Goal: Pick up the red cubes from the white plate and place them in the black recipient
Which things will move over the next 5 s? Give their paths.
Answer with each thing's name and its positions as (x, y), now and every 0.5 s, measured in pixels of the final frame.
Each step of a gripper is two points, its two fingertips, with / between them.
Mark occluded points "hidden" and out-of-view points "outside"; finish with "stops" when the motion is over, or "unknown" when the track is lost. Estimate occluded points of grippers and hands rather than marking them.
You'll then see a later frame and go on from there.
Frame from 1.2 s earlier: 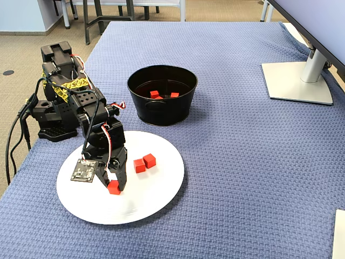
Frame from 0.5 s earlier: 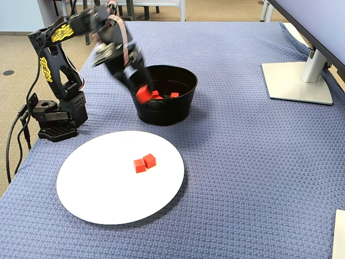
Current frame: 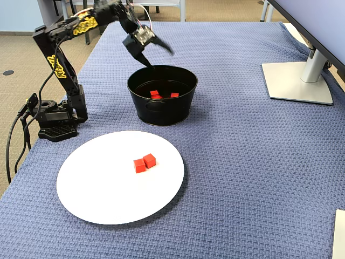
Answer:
red cube: (140, 166) (140, 166) (140, 166) (140, 166) (140, 166) (140, 166) (139, 162) (138, 142) (136, 122) (144, 111) (153, 104)
gripper: (158, 72)/(169, 64) (144, 120)/(161, 112) (121, 170)/(137, 167) (127, 175)/(143, 170) (132, 178)/(146, 174) (134, 178)/(148, 174) (133, 174)/(146, 171) (133, 171)/(135, 171) (131, 141)/(133, 141) (162, 77)/(163, 76) (162, 83)/(177, 72)

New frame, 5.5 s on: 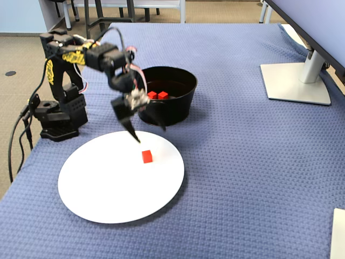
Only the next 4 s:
red cube: (146, 157) (146, 157) (146, 157) (146, 157) (147, 121) (153, 94) (173, 97) stops
gripper: (142, 143)/(159, 135) (139, 169)/(155, 164) (138, 169)/(152, 165) (141, 163)/(150, 160) (142, 155)/(144, 154) (153, 86)/(155, 85) (149, 72)/(159, 62) (124, 100)/(129, 97) (116, 123)/(120, 121)

